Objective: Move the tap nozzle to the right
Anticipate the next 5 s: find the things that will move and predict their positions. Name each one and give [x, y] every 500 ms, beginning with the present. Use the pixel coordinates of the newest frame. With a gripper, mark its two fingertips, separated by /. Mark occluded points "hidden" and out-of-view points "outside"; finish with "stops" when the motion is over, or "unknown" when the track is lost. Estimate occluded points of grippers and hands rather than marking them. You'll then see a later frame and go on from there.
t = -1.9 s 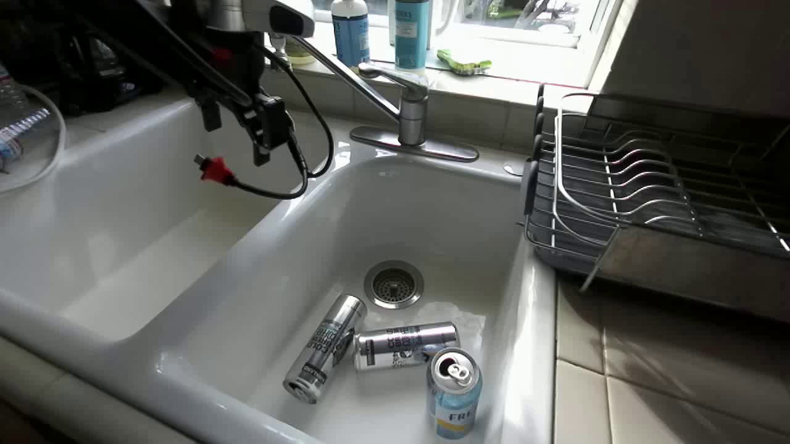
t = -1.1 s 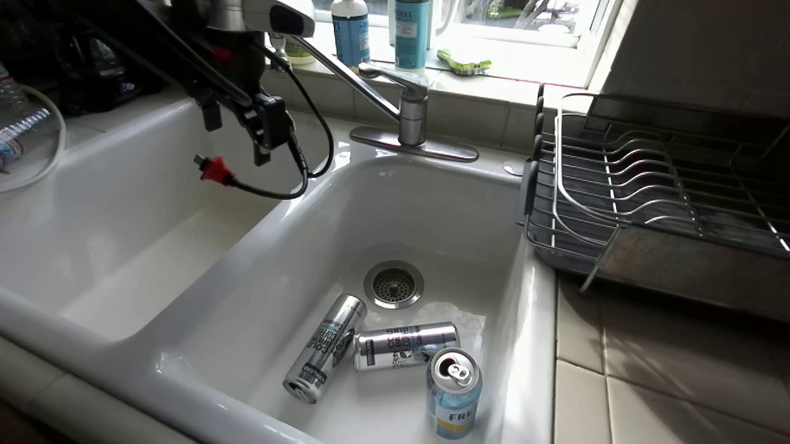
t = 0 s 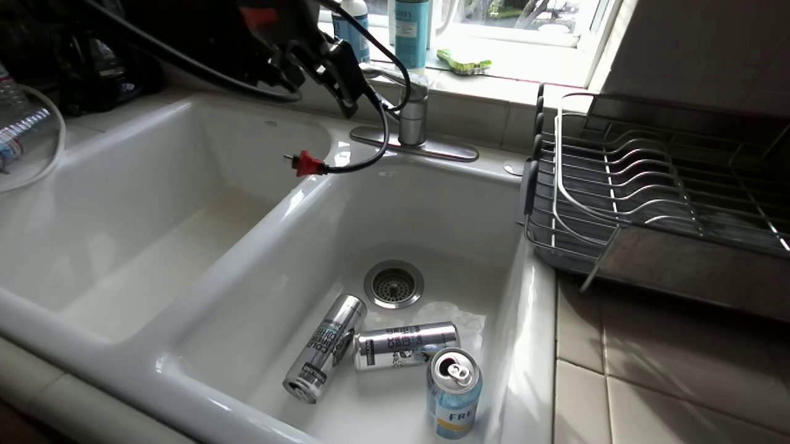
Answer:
gripper: [351, 113]/[301, 87] [362, 106]/[313, 80] [387, 99]/[348, 80] [372, 94]/[362, 89] [368, 81]/[367, 81] [370, 72]/[370, 72] [372, 64]/[371, 64] [373, 60]/[373, 60] [375, 56]/[375, 56] stops

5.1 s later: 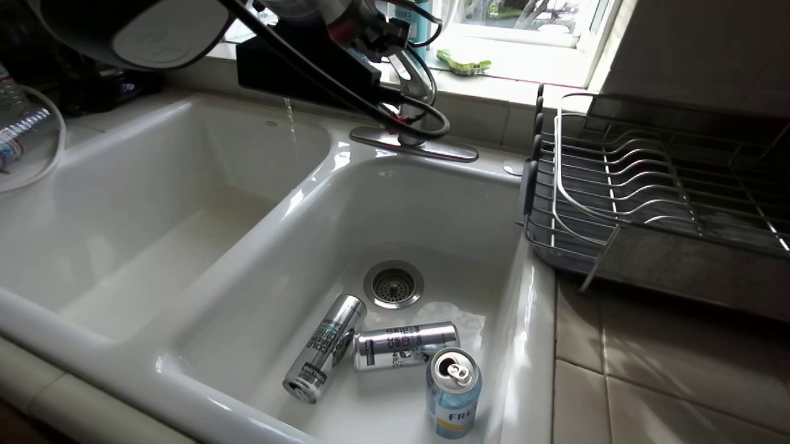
gripper: [377, 54]/[376, 54] [374, 57]/[373, 57] [373, 65]/[372, 65] [376, 75]/[375, 75] [356, 80]/[355, 80] [294, 64]/[294, 64] [244, 47]/[227, 42] [237, 18]/[175, 4] outside outside outside

